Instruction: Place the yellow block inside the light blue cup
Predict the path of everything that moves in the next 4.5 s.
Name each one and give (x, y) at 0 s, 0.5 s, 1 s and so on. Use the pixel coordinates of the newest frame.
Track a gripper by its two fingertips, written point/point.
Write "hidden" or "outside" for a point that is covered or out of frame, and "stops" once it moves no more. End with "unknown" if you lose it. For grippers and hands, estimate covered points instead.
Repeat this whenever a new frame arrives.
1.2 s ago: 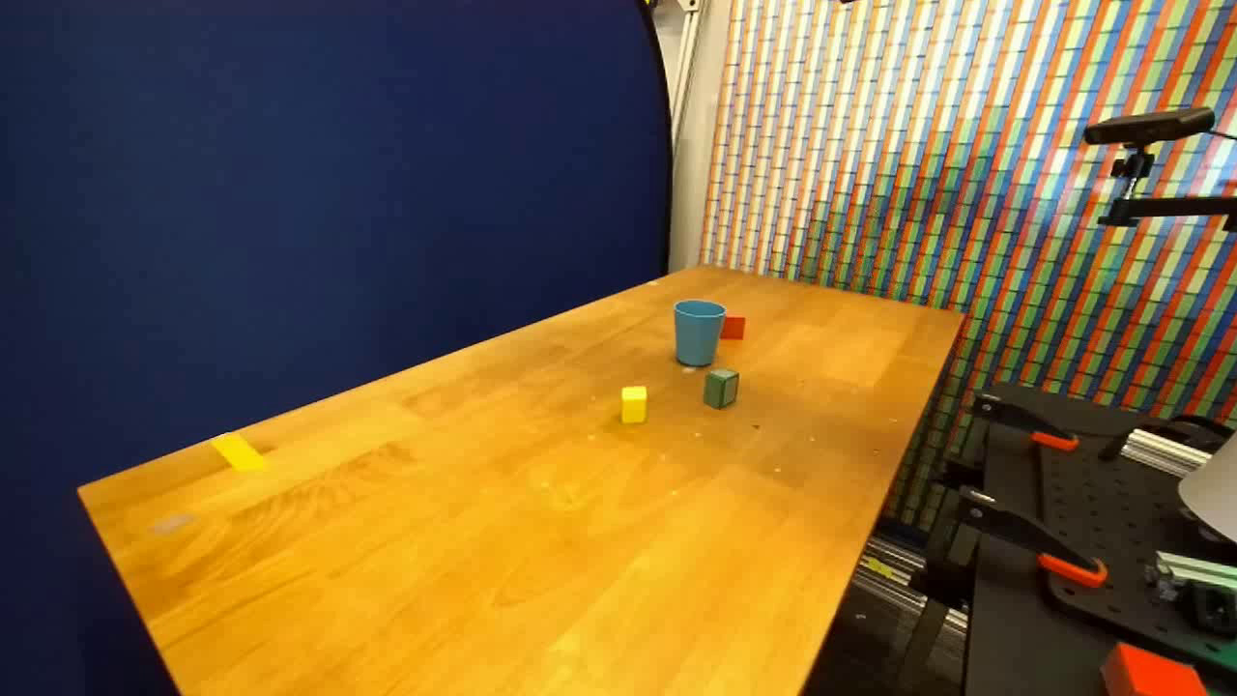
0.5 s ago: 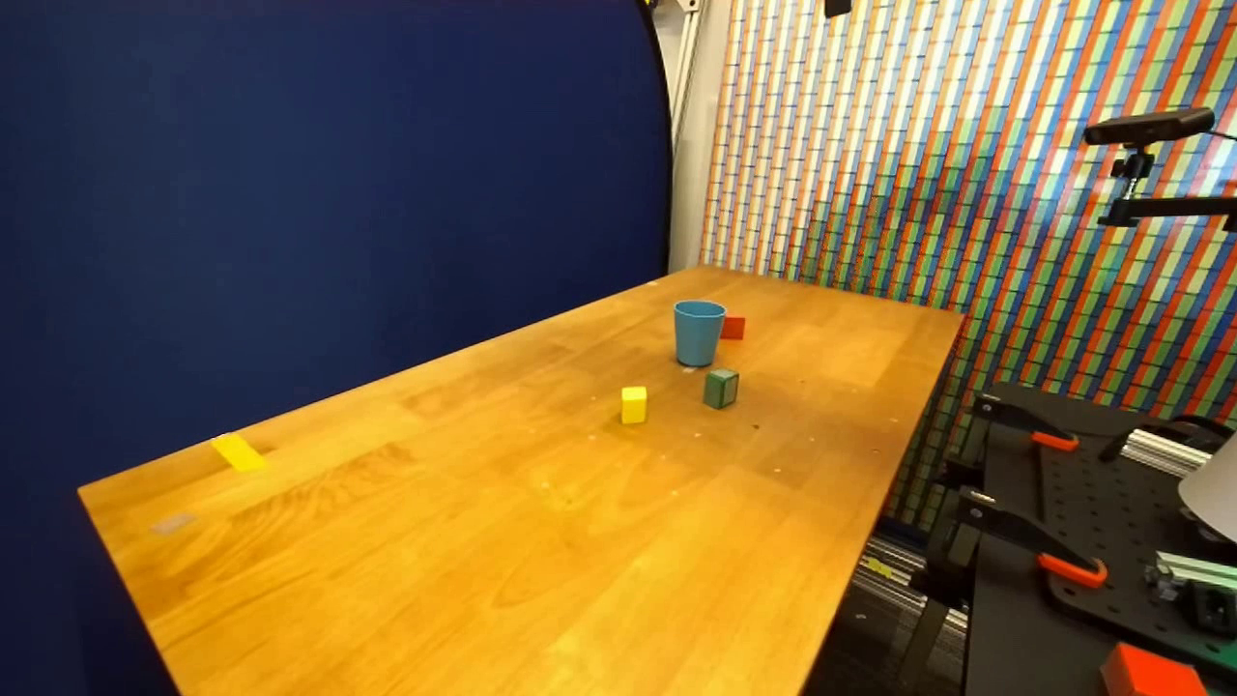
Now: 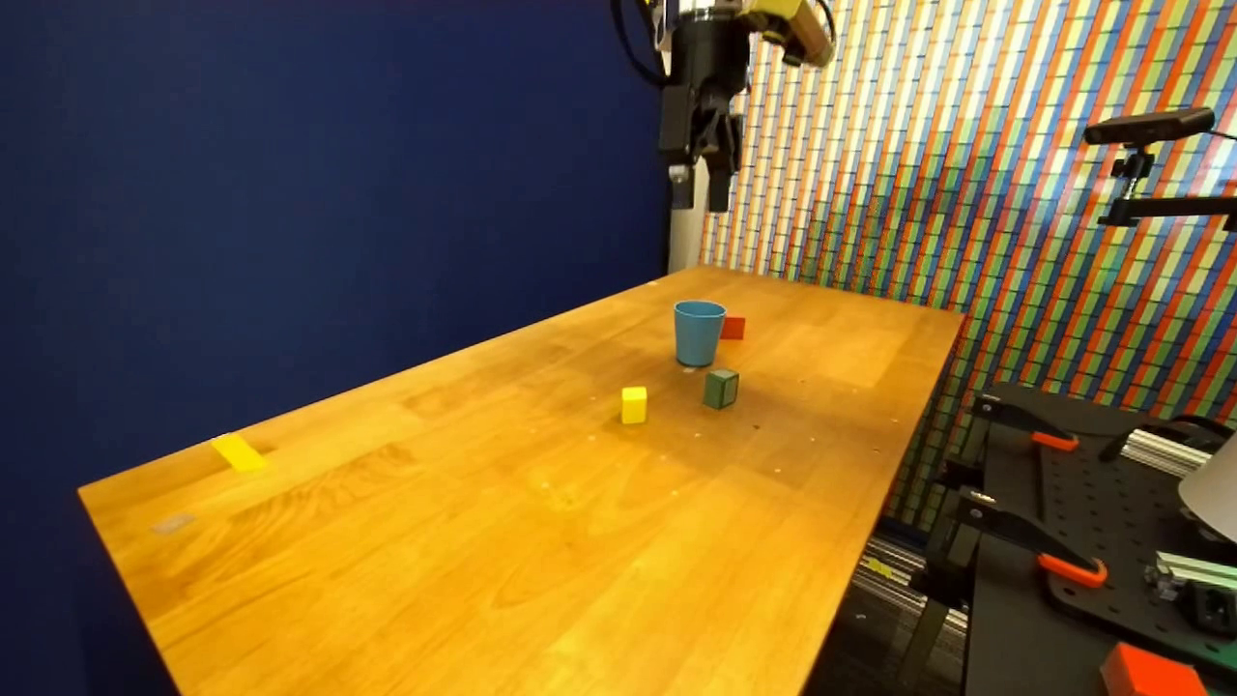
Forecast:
yellow block: (634, 404) (634, 404) (634, 404) (633, 404) (626, 406) (618, 354) (621, 285) (655, 249) (685, 269) hidden
gripper: (718, 209)/(687, 207) (677, 315)/(647, 325) (653, 366)/(623, 375) (646, 400)/(614, 411) (635, 417)/(615, 422) (628, 391)/(610, 393) (622, 288)/(602, 284) (663, 252)/(641, 246) (695, 280)/(673, 274) (703, 307)/(679, 300)

